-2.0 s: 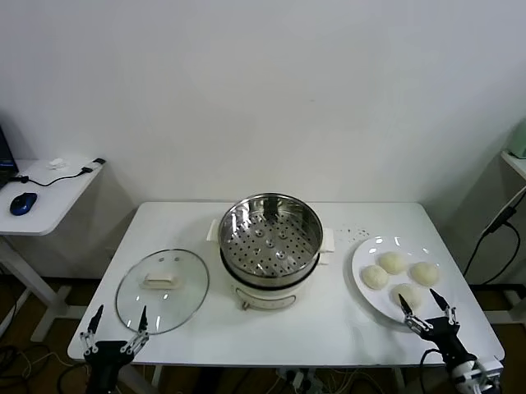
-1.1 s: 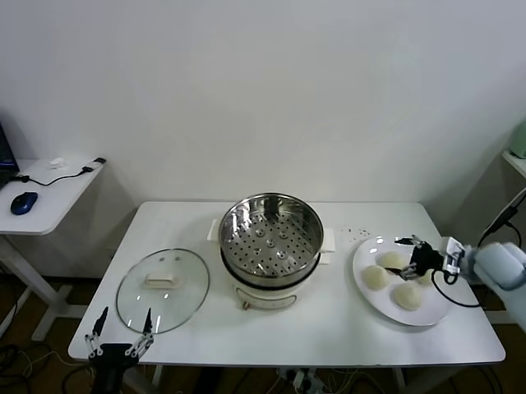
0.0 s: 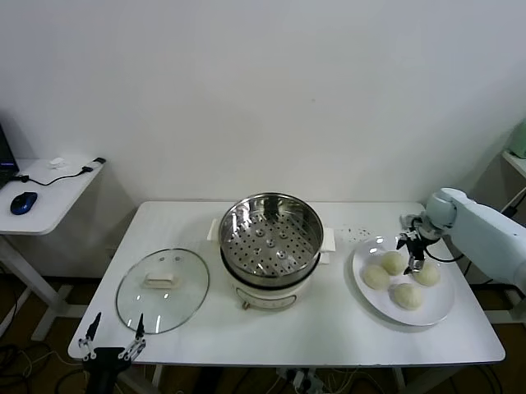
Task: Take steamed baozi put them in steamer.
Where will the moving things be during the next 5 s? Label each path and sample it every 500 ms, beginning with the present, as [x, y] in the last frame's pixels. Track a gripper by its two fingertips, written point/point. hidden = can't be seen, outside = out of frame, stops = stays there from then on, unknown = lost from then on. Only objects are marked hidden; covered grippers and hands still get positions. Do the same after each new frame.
white baozi: [393, 263] [393, 263] [393, 260] [351, 234] [308, 208] [277, 201] [275, 221] stops
right gripper: [404, 274]/[396, 250] [396, 276]/[390, 251] [394, 268]/[390, 250] [356, 239]/[345, 226] [317, 210]/[299, 202] [289, 201]/[265, 198] [288, 218]/[263, 216] [294, 217]/[256, 215] [317, 204]/[288, 190] [355, 224]/[340, 202] [384, 270]/[376, 245]

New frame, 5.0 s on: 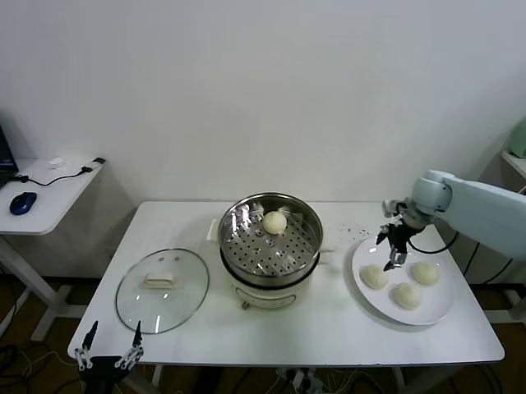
white baozi: [375, 277] [375, 277] [376, 276] [364, 243] [352, 210] [296, 194] [260, 218] [248, 238] [248, 243] stops
right gripper: [384, 270]/[376, 245] [380, 288]/[373, 263] [378, 287]/[375, 264] [366, 254]/[364, 232] [355, 221]/[354, 200] [299, 204]/[299, 184] [264, 228]/[262, 208] [252, 251]/[249, 226] [261, 248]/[257, 221] [307, 234]/[300, 209] [381, 261]/[372, 234]

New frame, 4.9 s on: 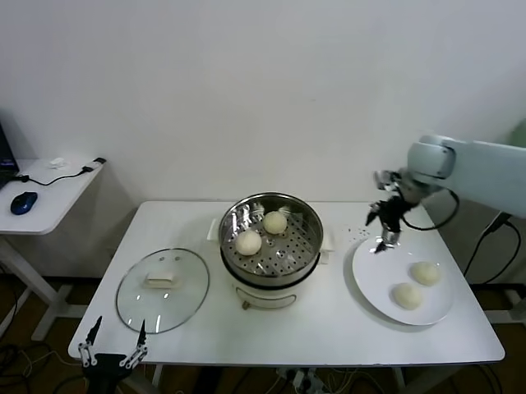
white baozi: [407, 296] [407, 296] [407, 296] [407, 295] [403, 291] [376, 236] [312, 209] [274, 243] [273, 264] stops
left gripper: [102, 316]/[145, 319] [103, 320]/[145, 324] [103, 323]/[145, 327] [103, 323]/[145, 328] [103, 323]/[145, 328] [104, 325]/[145, 329] [101, 327]/[143, 331] [98, 330]/[140, 333] [98, 332]/[140, 334] [99, 332]/[141, 335] [103, 329]/[145, 333]
right gripper: [375, 253]/[366, 226] [406, 294]/[397, 265] [412, 308]/[402, 280] [412, 309]/[404, 283] [408, 302]/[401, 280] [384, 243]/[369, 226] [324, 209]/[301, 201] [287, 239]/[261, 237] [285, 263]/[259, 263] [290, 259]/[251, 254] [340, 244]/[315, 228]

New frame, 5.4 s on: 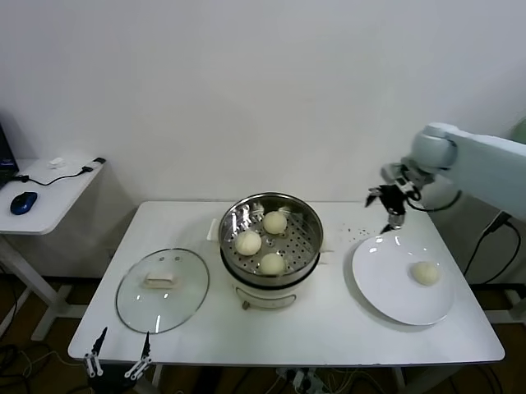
white baozi: [425, 273] [425, 273] [425, 273] [424, 273] [408, 255] [382, 227] [356, 198] [312, 203] [294, 227] [294, 237] [295, 239]
left gripper: [107, 327]/[149, 331] [105, 330]/[146, 335] [105, 333]/[146, 338] [106, 334]/[147, 338] [109, 330]/[150, 335] [112, 326]/[153, 330] [114, 321]/[156, 325] [115, 317]/[156, 321] [113, 315]/[154, 318] stops
right gripper: [381, 233]/[366, 207] [419, 264]/[408, 237] [434, 281]/[426, 255] [431, 285]/[424, 260] [412, 268]/[407, 244] [385, 238]/[382, 216] [358, 209]/[357, 188] [315, 215]/[314, 194] [298, 238]/[296, 217] [299, 242]/[295, 220] [301, 232]/[295, 208]

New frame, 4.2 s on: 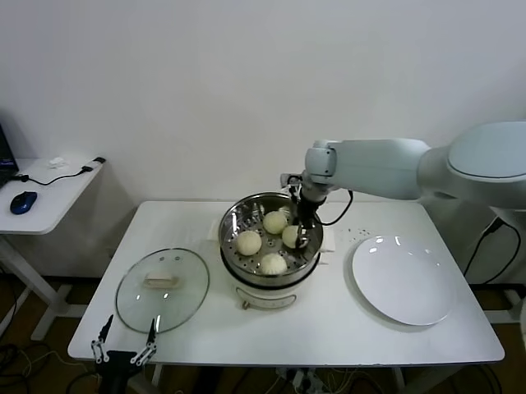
glass lid with white handle: [163, 291] [163, 291] [163, 291] [163, 291] [163, 291] [163, 291] [163, 291] [163, 291] [163, 291] [163, 291] [148, 284]
left gripper: [113, 314]/[154, 318] [113, 313]/[154, 317] [113, 311]/[154, 316] [109, 306]/[151, 310] [103, 294]/[145, 301] [114, 278]/[143, 295] [142, 271]/[151, 292] [156, 265]/[159, 287] [159, 254]/[161, 282] [159, 254]/[162, 272] [145, 250]/[148, 265]
right gripper: [298, 248]/[295, 227] [300, 238]/[295, 215] [302, 228]/[295, 203] [297, 211]/[297, 184] [300, 197]/[313, 173] [329, 204]/[351, 188] [364, 227]/[391, 217] [382, 247]/[410, 238] [389, 258]/[418, 249] [390, 263]/[418, 254] [391, 261]/[419, 253]

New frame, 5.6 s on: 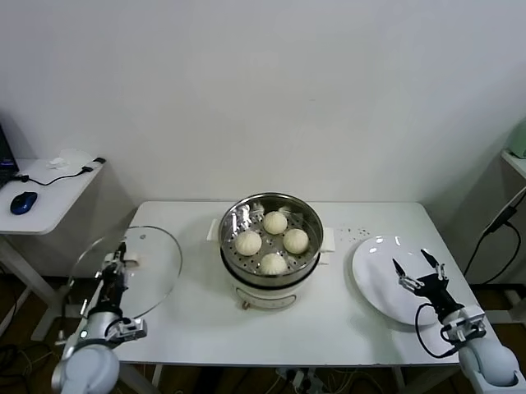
glass lid with white handle: [126, 273] [167, 254] [209, 235] [250, 226] [268, 231] stops
left gripper: [123, 242]/[127, 259] [165, 221]/[168, 237] [206, 200]/[209, 216] [248, 191]/[249, 206] [266, 199]/[267, 212] [270, 199]/[270, 214] [268, 202]/[270, 216] [248, 203]/[255, 221] [228, 204]/[240, 227] [198, 215]/[218, 236] [153, 243]/[186, 252]
right gripper: [393, 259]/[421, 249] [395, 254]/[423, 246] [397, 250]/[425, 242] [400, 248]/[429, 241] [403, 249]/[432, 242] [406, 250]/[435, 243] [406, 250]/[435, 244] [405, 250]/[434, 244] [404, 251]/[433, 244] [402, 252]/[432, 245] [399, 253]/[429, 247]

